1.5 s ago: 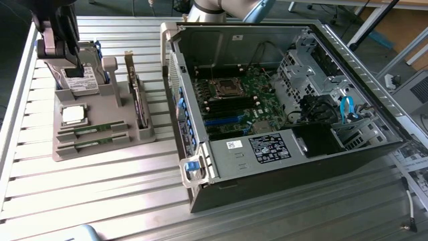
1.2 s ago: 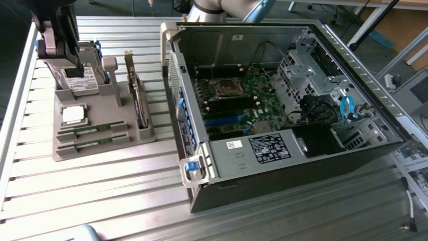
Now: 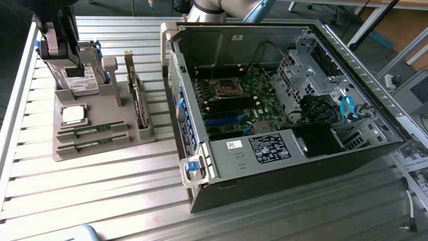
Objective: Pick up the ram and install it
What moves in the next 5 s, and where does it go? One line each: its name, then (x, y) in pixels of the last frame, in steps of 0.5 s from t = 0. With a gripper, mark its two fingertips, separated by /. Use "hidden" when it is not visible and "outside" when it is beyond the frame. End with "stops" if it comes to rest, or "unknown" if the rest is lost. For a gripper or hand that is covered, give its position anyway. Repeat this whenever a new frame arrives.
black robot gripper: (76, 76)/(74, 66) (76, 76)/(75, 66) (76, 77)/(75, 67) (77, 78)/(75, 68) (77, 80)/(76, 70) (78, 81)/(77, 71) (79, 83)/(77, 73) (79, 84)/(78, 74) (80, 86)/(79, 76) (81, 88)/(79, 78) (82, 90)/(80, 80)

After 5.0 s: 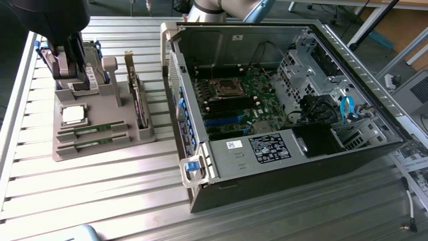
black robot gripper: (82, 90)/(80, 80) (82, 92)/(81, 82) (82, 93)/(81, 83) (83, 95)/(81, 85) (84, 98)/(82, 88) (85, 100)/(83, 90) (86, 103)/(84, 92) (86, 105)/(85, 95) stops

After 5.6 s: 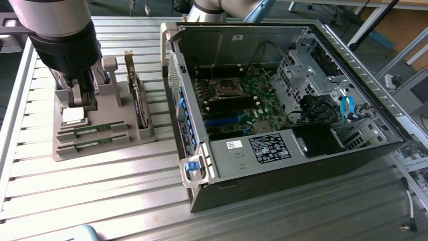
black robot gripper: (88, 109)/(87, 98) (88, 111)/(87, 100) (88, 113)/(87, 102) (88, 113)/(87, 102) (88, 114)/(87, 103) (88, 114)/(87, 103) (88, 114)/(87, 104) (89, 115)/(88, 104) (89, 116)/(88, 105) (90, 117)/(89, 107) (91, 119)/(90, 108)

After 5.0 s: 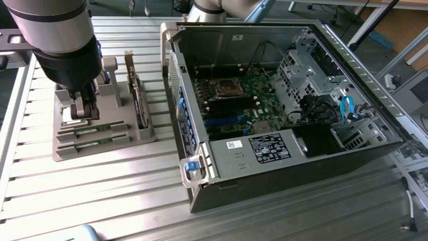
black robot gripper: (91, 119)/(90, 108) (92, 120)/(90, 110) (92, 122)/(91, 111) (93, 123)/(91, 113) (93, 124)/(92, 114) stops

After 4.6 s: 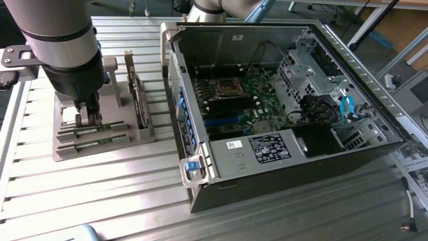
black robot gripper: (94, 126)/(93, 116) (95, 127)/(93, 117) (95, 128)/(94, 118) (95, 129)/(94, 119) (95, 130)/(94, 120) (96, 131)/(94, 121) stops

